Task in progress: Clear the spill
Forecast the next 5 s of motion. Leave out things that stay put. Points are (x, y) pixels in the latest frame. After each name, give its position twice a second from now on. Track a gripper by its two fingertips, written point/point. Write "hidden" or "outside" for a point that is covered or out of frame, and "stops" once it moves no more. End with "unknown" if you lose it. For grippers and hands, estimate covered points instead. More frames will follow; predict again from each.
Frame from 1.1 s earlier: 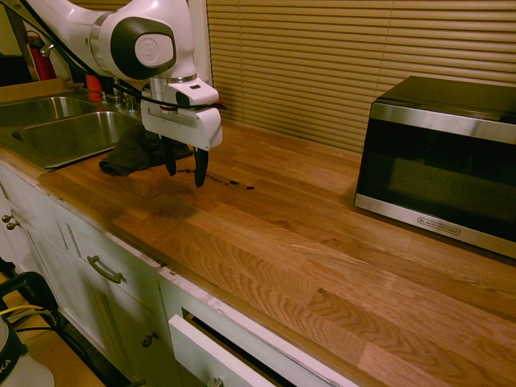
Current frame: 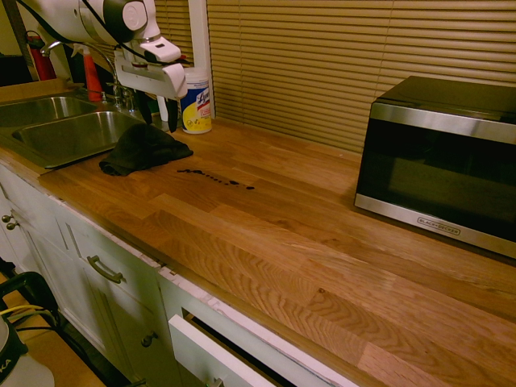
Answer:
dark cloth: (144, 151) (144, 151) (144, 151) (144, 151) (144, 151) (147, 152) (159, 156) (178, 162) (203, 171) (222, 181) (231, 193)
robot gripper: (149, 125)/(173, 133) (135, 121)/(157, 128) (124, 131)/(145, 137) (127, 142)/(148, 146) (131, 144)/(148, 148) (143, 146)/(151, 149) (160, 151)/(168, 153) (183, 157)/(190, 159) (210, 166)/(217, 168) (230, 177)/(237, 179) (241, 186)/(247, 189)

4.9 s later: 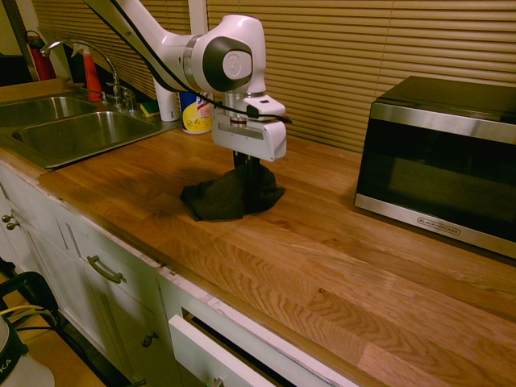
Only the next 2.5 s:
dark cloth: (234, 193) (216, 187) (182, 177) (152, 167) (135, 161) (129, 156)
robot gripper: (244, 188)/(251, 190) (216, 177)/(222, 179) (176, 165)/(182, 168) (144, 157)/(150, 159) (125, 151)/(131, 152) (119, 146)/(126, 147)

